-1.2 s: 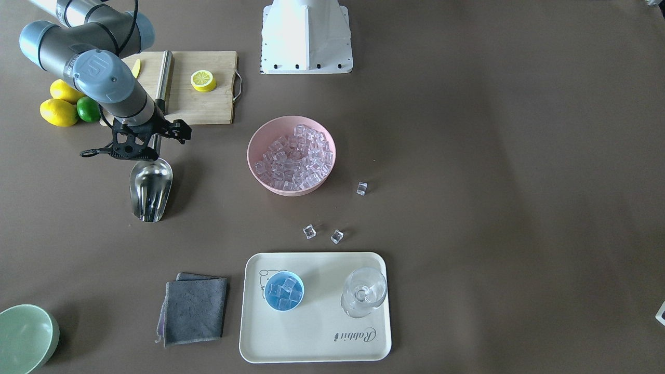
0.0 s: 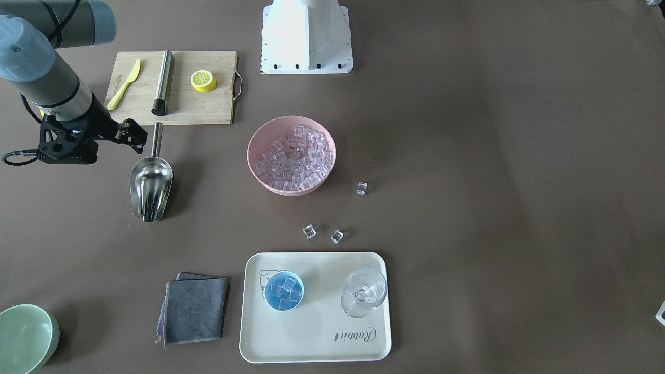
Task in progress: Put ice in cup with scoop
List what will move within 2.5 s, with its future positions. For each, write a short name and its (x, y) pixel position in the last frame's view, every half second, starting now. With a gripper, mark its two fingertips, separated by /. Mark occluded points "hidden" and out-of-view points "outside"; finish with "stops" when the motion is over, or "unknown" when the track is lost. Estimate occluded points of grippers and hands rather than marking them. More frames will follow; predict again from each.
robot's right gripper: (113, 155)/(69, 156) (21, 152)/outside outside outside stops

